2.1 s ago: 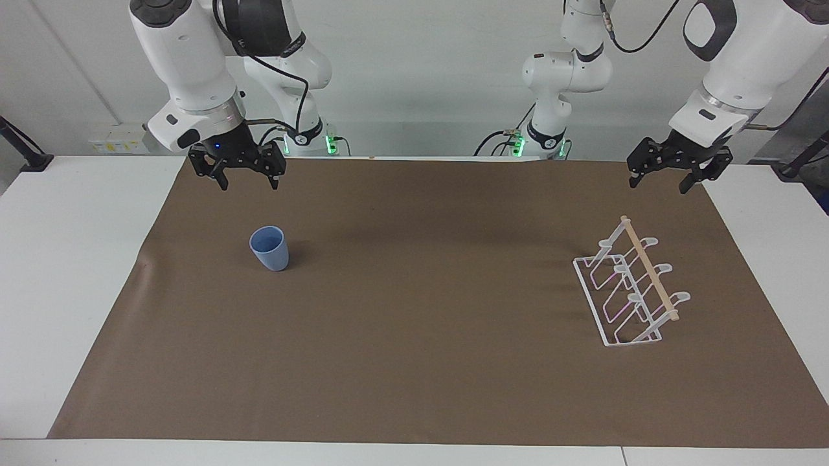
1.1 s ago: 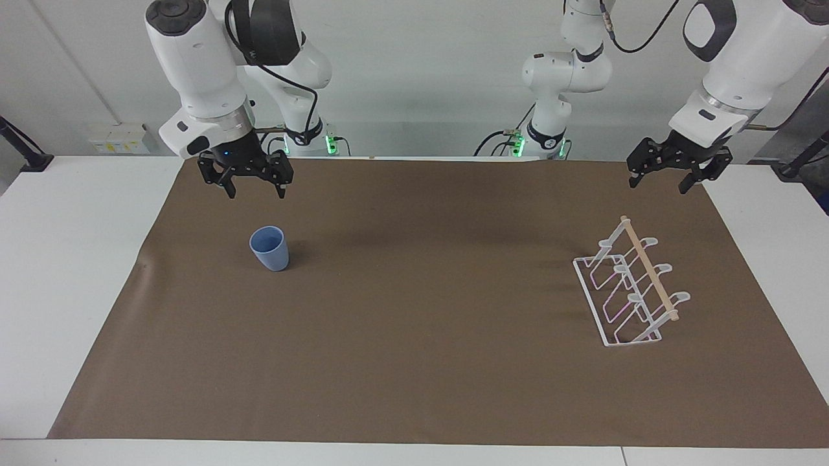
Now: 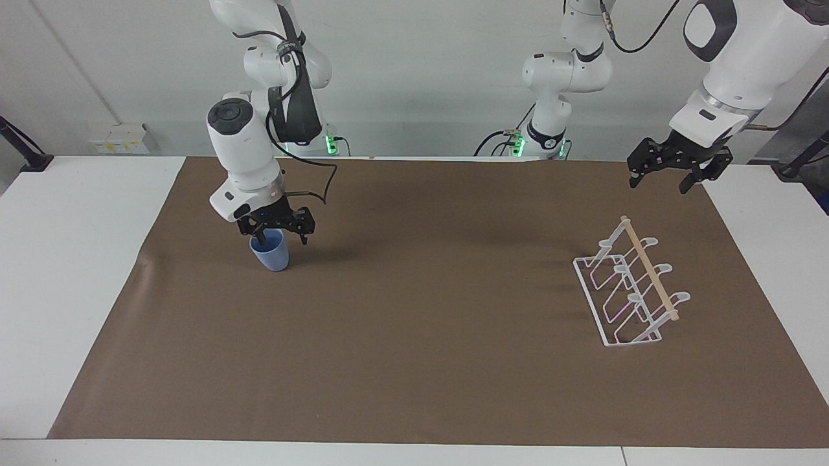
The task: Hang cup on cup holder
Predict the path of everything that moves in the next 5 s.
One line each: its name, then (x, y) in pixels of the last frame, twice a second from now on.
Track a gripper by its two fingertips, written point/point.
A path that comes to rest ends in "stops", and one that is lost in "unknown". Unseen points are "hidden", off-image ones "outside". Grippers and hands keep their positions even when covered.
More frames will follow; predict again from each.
robot's right gripper: (265, 244)/(304, 243) (271, 251)/(308, 250) (272, 252)/(309, 251) (272, 252)/(309, 251) (268, 250)/(306, 250) (268, 249)/(306, 248) (270, 238)/(307, 237) (271, 232)/(307, 232) (265, 238)/(301, 238) (272, 242)/(297, 242) (284, 243)/(286, 243)

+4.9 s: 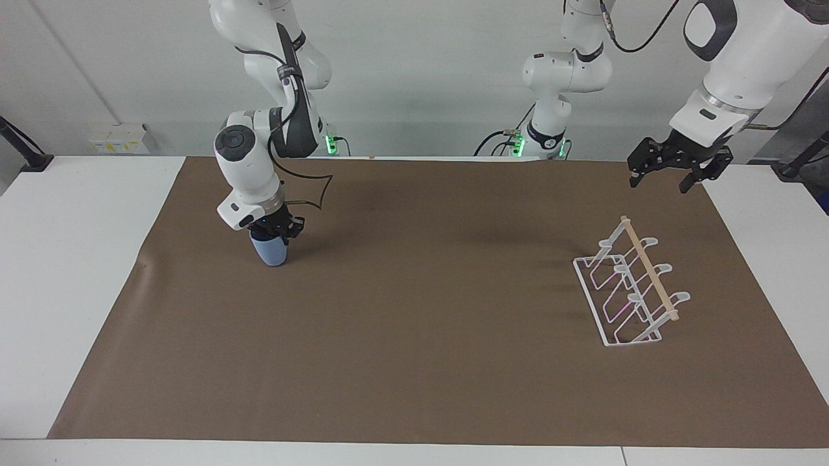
blue cup: (269, 245) (259, 236) (249, 217) (310, 185) (391, 166) (451, 159) (473, 154) stops
robot's left gripper: (636, 183)/(682, 188) (636, 183)/(682, 188) (636, 183)/(682, 188) (659, 178)/(703, 179) (622, 167)/(667, 173) (598, 162)/(639, 184) (564, 148)/(590, 184) (530, 148)/(547, 184) (494, 140)/(504, 173) (479, 137)/(486, 168) (476, 146)/(481, 172)
robot's right gripper: (284, 243)/(286, 243) (275, 235)/(277, 235) (264, 210)/(266, 210) (327, 172)/(328, 171) (403, 151)/(405, 150) (457, 148)/(459, 147) (484, 147)/(485, 147) stops

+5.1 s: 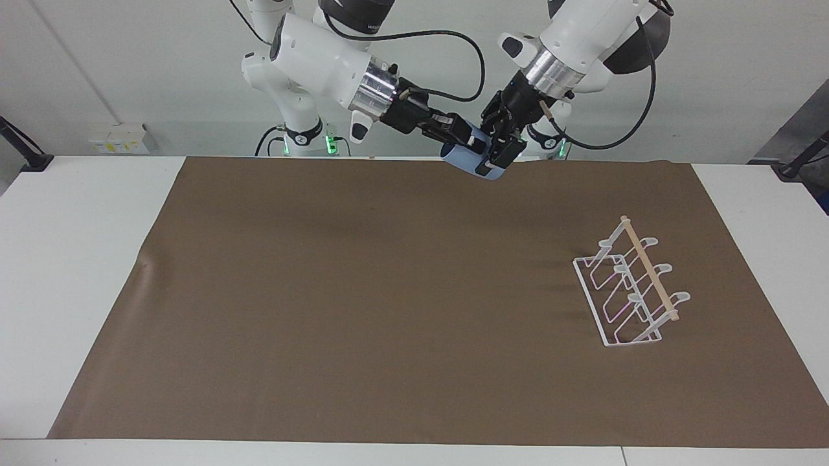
blue cup: (474, 154) (477, 155) (494, 163) (541, 174) (596, 182) (626, 203) (637, 238) (658, 256) (669, 268) (665, 276) (659, 284)
robot's left gripper: (476, 146)/(481, 172) (478, 147)/(483, 173) (493, 156)/(500, 181) (547, 172)/(555, 195) (603, 170)/(612, 193) (632, 187)/(641, 212) (640, 229)/(649, 256) (664, 245)/(674, 272) (676, 254)/(687, 282) (669, 261)/(685, 285) (668, 264)/(685, 288)
robot's right gripper: (482, 149)/(483, 149) (481, 149)/(486, 149) (475, 149)/(488, 148) (475, 150)/(488, 148) (448, 177)/(467, 168) (388, 181)/(410, 175) (341, 167)/(361, 165) (299, 173)/(321, 173) (282, 181)/(308, 181) (263, 178)/(303, 179) (261, 178)/(305, 179)

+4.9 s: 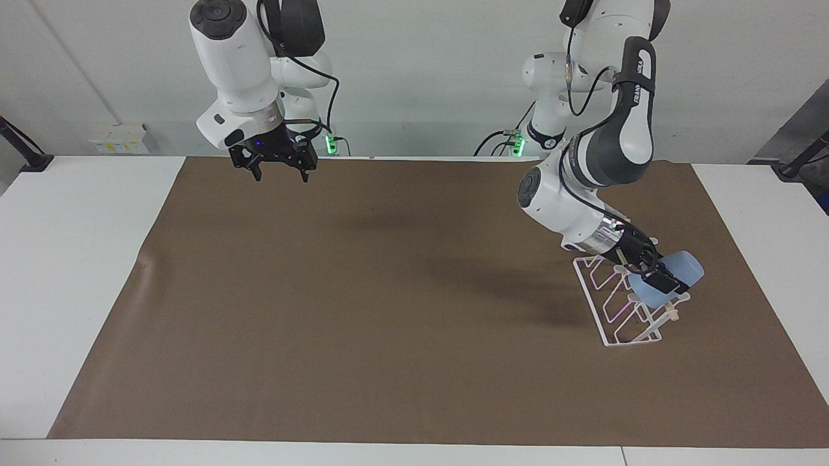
blue cup: (667, 278) (635, 299) (620, 308) stops
robot's left gripper: (668, 264)/(685, 288) (665, 260)/(685, 289) (662, 254)/(692, 277) (647, 238)/(692, 245) (633, 212)/(684, 215) (622, 188)/(673, 193) (640, 179)/(687, 183) (645, 170)/(691, 175) (641, 166)/(688, 172) (654, 161)/(701, 166) (654, 158)/(701, 163)

